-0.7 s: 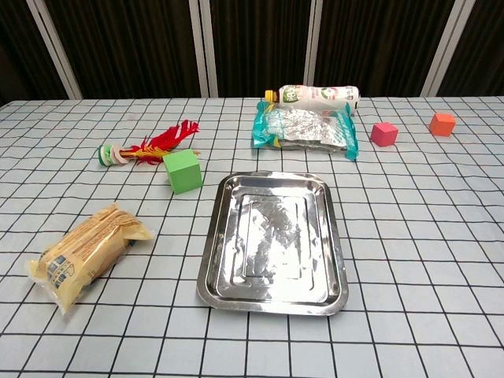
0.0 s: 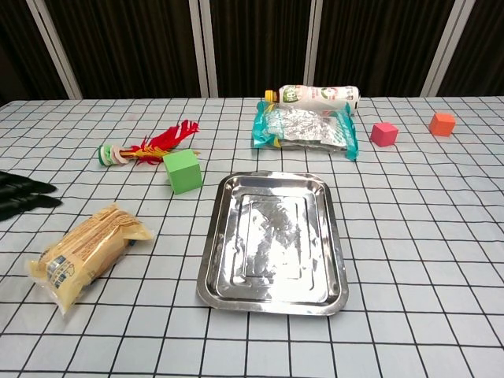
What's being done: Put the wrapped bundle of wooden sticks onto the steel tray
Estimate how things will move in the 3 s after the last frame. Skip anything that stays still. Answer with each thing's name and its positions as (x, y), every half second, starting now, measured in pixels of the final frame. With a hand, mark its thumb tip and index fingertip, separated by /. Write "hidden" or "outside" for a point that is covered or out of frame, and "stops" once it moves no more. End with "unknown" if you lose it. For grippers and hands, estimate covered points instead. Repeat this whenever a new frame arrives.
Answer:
wrapped bundle of wooden sticks: (89, 254) (90, 253) (97, 248) (110, 222) (197, 195) (285, 207) (293, 217)
five-fingered robot hand: (0, 280)/(61, 202) (59, 299)/(141, 222) (72, 290)/(148, 224) (92, 265)/(165, 196) (180, 235)/(247, 166) (263, 239)/(326, 168) (264, 243)/(330, 162)

